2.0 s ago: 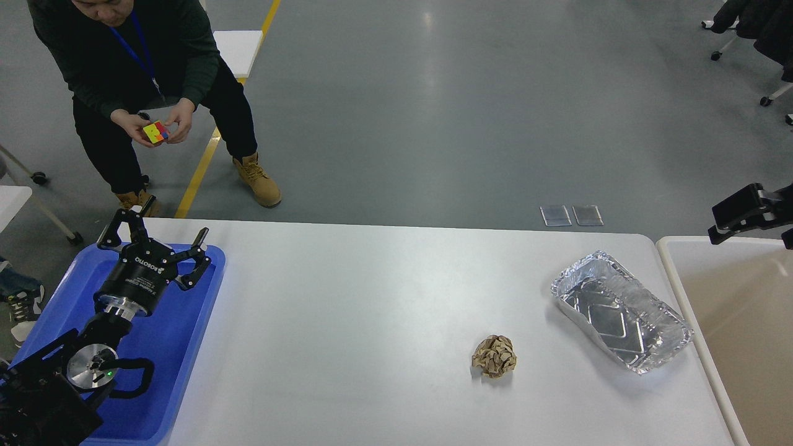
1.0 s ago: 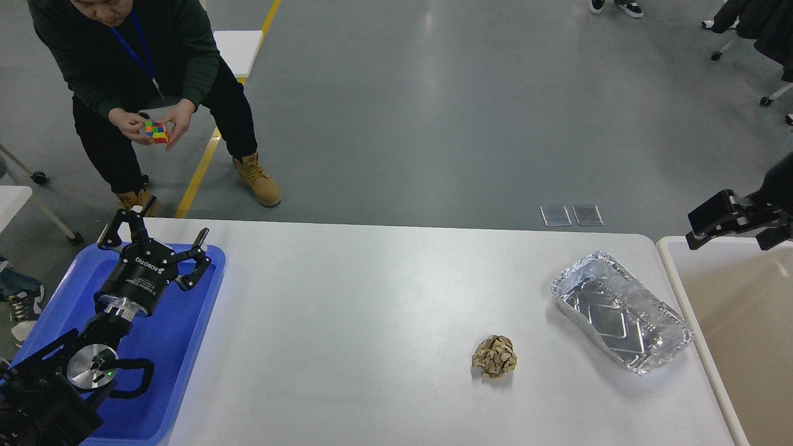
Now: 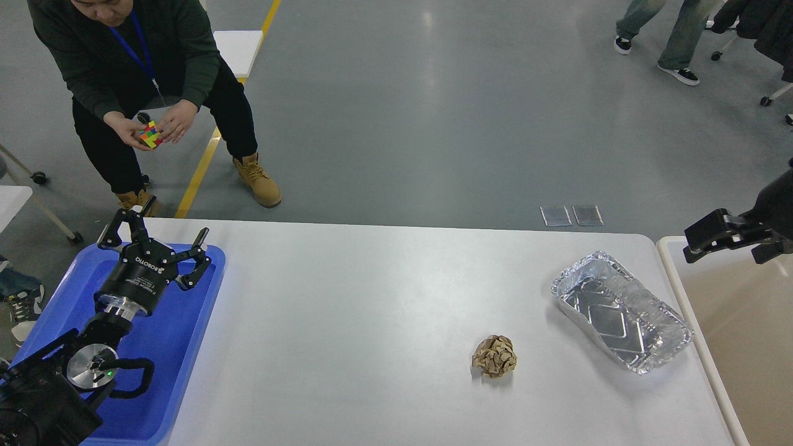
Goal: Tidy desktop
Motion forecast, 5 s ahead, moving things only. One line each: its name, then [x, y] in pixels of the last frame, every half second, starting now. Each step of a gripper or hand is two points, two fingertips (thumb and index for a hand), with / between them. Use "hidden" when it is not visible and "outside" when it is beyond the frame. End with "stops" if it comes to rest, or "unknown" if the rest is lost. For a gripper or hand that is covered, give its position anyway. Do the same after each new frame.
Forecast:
aluminum foil tray: [621, 312] [621, 312] [621, 312] [621, 312] [621, 312] [621, 312] [621, 312] [619, 313] [616, 320] [614, 325] [646, 274]
hand on the left: [144, 126]/[149, 147] [141, 126]/[147, 147] [141, 123]/[144, 143] [143, 119]/[146, 137] [139, 120]/[148, 139] [146, 118]/[150, 140] [146, 118]/[151, 140] [144, 117]/[150, 139] [146, 118]/[151, 139] [149, 120]/[151, 140] [147, 120]/[150, 132]
robot's right gripper: [677, 246]/[737, 248] [682, 255]/[742, 261] [704, 290]/[763, 309] [667, 313]/[720, 333] [659, 330]/[709, 350] [663, 327]/[709, 354] [645, 327]/[687, 352] [647, 344]/[653, 348] [652, 356]/[652, 356] [658, 348]/[658, 348] [692, 293]/[692, 293]

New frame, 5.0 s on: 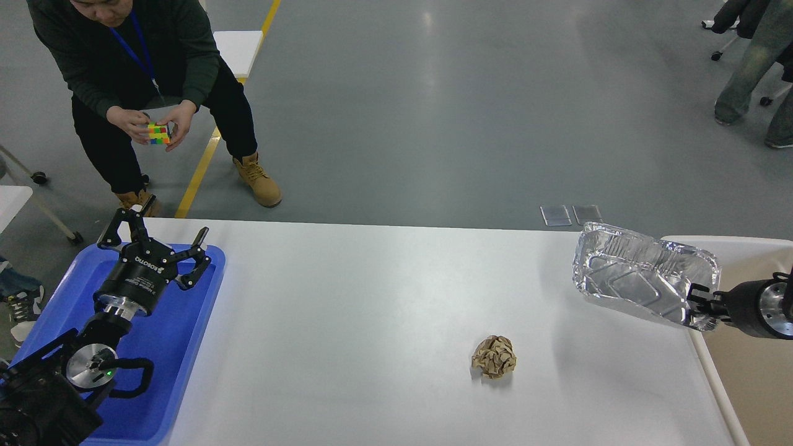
aluminum foil tray: [646, 275] [671, 219] [691, 193] [717, 174] [792, 206] [792, 252] [792, 299] [792, 327] [762, 356] hidden hidden
hand on the left: [147, 120]/[150, 131] [144, 122]/[149, 143] [145, 125]/[147, 149] [146, 127]/[147, 150] [144, 125]/[144, 146] [146, 125]/[145, 142] [142, 126]/[153, 138] [151, 123]/[148, 140] stops
robot's right gripper: [692, 294]/[692, 294] [715, 240]/[715, 240] [736, 197]/[736, 197] [785, 195]/[785, 195] outside outside outside outside outside outside outside

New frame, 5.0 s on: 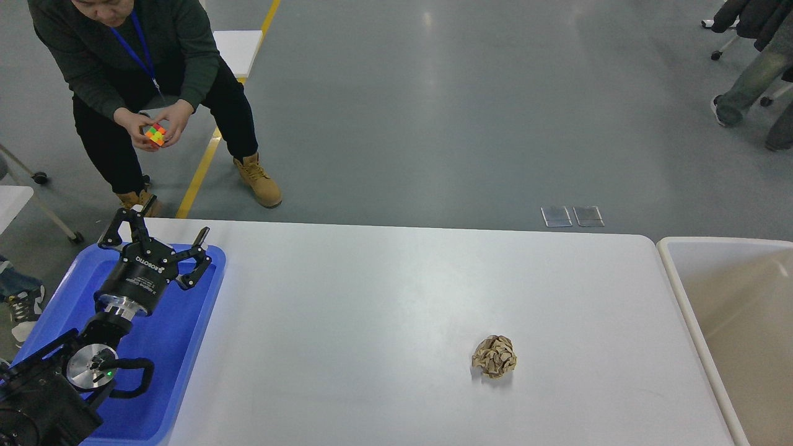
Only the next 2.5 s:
robot's right gripper: outside outside [670, 120]/[719, 142] [604, 187]/[656, 203] [589, 253]/[645, 265] [578, 272]/[634, 280]

